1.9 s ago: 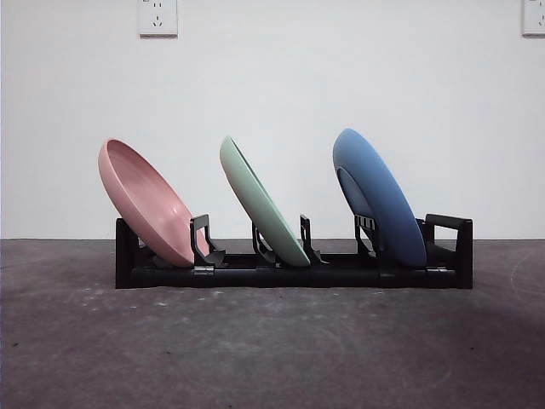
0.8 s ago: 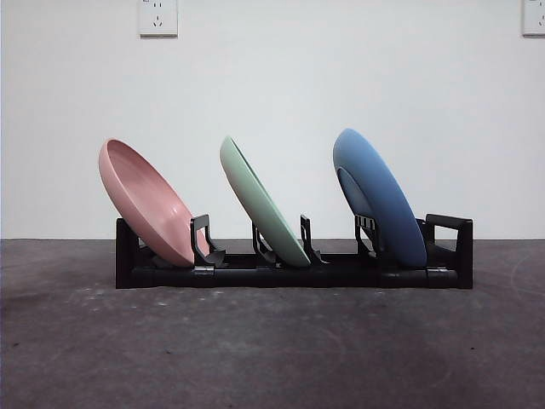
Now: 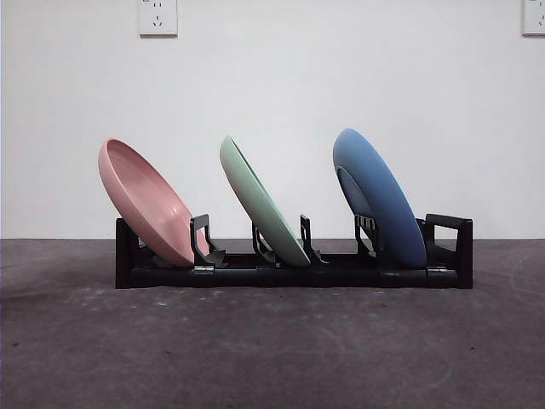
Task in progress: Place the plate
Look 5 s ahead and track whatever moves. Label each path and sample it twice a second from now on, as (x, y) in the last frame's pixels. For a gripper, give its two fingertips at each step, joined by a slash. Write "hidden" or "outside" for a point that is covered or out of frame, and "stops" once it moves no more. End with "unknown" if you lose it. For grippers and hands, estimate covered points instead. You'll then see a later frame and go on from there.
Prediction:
blue plate: (380, 199) (380, 199) (380, 199) (380, 199) (377, 187) (377, 81) (407, 78) (445, 112) (385, 204) (315, 278) (278, 308)
right gripper: outside (492, 38)/(531, 74) (408, 67)/(452, 97) (332, 122)/(363, 137) (334, 131)/(347, 131) (341, 29)/(349, 29) (369, 34)/(378, 31) (404, 78)/(413, 72) (337, 196)/(347, 187) (250, 286)/(260, 277) (197, 326)/(220, 309)

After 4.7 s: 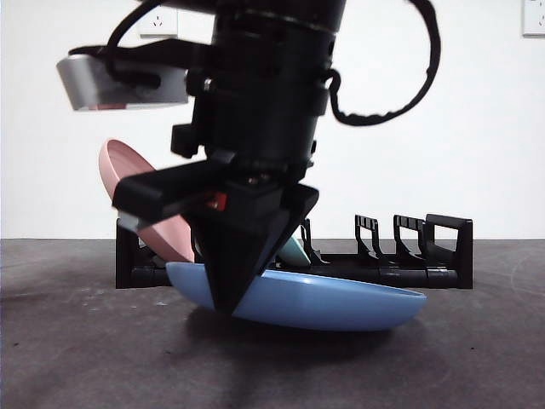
blue plate: (295, 298) (267, 315) (255, 321) stops
pink plate: (152, 203) (152, 203) (152, 203) (152, 203) (152, 203) (152, 203) (152, 203) (152, 203) (151, 194) (136, 140) (130, 70)
left gripper: outside outside outside (37, 53)/(89, 32) (67, 74)/(116, 71) (97, 118)/(141, 133) (96, 142)/(140, 159) (99, 159)/(121, 167) (108, 148)/(116, 154) (100, 88)/(108, 96) (88, 20)/(95, 28)
right gripper: (224, 314)/(233, 304) (179, 334)/(212, 312) (253, 230)/(293, 216) (385, 132)/(424, 132) (437, 116)/(476, 120) stops

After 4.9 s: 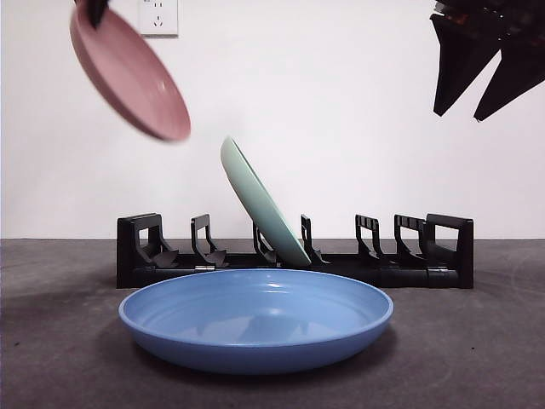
pink plate: (130, 70) hidden hidden hidden (236, 44) (256, 150) (252, 261) (242, 290) (247, 299) (252, 307) (252, 307)
left gripper: (88, 20)/(95, 28) outside outside outside (152, 14)/(162, 8) (152, 138)/(163, 131) (148, 239)/(161, 235) (142, 276)/(155, 273) (128, 288)/(161, 274) (96, 260)/(146, 239) (6, 96)/(50, 78)
right gripper: (439, 115)/(479, 120) (440, 116)/(480, 121) (441, 117)/(482, 123) (447, 119)/(488, 124) (449, 118)/(490, 124) (449, 118)/(490, 124) (449, 118)/(490, 124) (449, 118)/(490, 124) (450, 119)/(491, 125) (443, 116)/(484, 123) (380, 94)/(421, 112)

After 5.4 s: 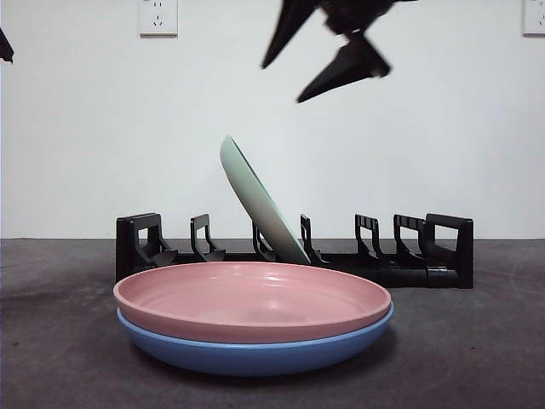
green plate: (262, 203) (262, 203) (262, 203) (262, 203) (258, 180) (253, 107) (260, 97) (244, 155) (236, 216) (234, 269) (250, 289)
right gripper: (263, 67)/(298, 101) (223, 96)/(257, 125) (210, 122)/(244, 148) (209, 129)/(235, 149) (216, 117)/(224, 118) (206, 38)/(215, 39) (196, 40)/(205, 35) (171, 108)/(181, 101) (158, 191)/(169, 183) (152, 268)/(163, 258) (154, 305)/(175, 287)

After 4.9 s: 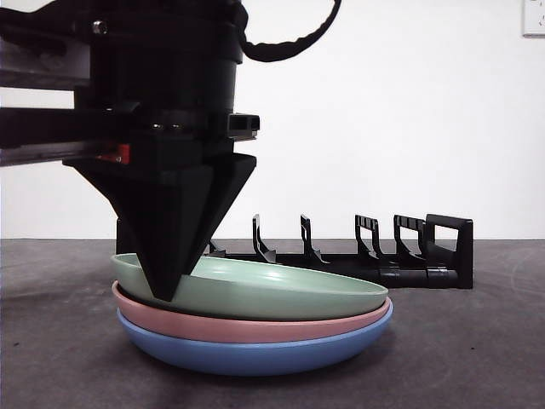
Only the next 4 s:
right gripper: (163, 300)/(175, 287) (117, 318)/(179, 283) (168, 94)/(233, 88) (353, 76)/(398, 66) (433, 84)/(451, 79) (450, 80)/(454, 80) (447, 77)/(452, 77) stops

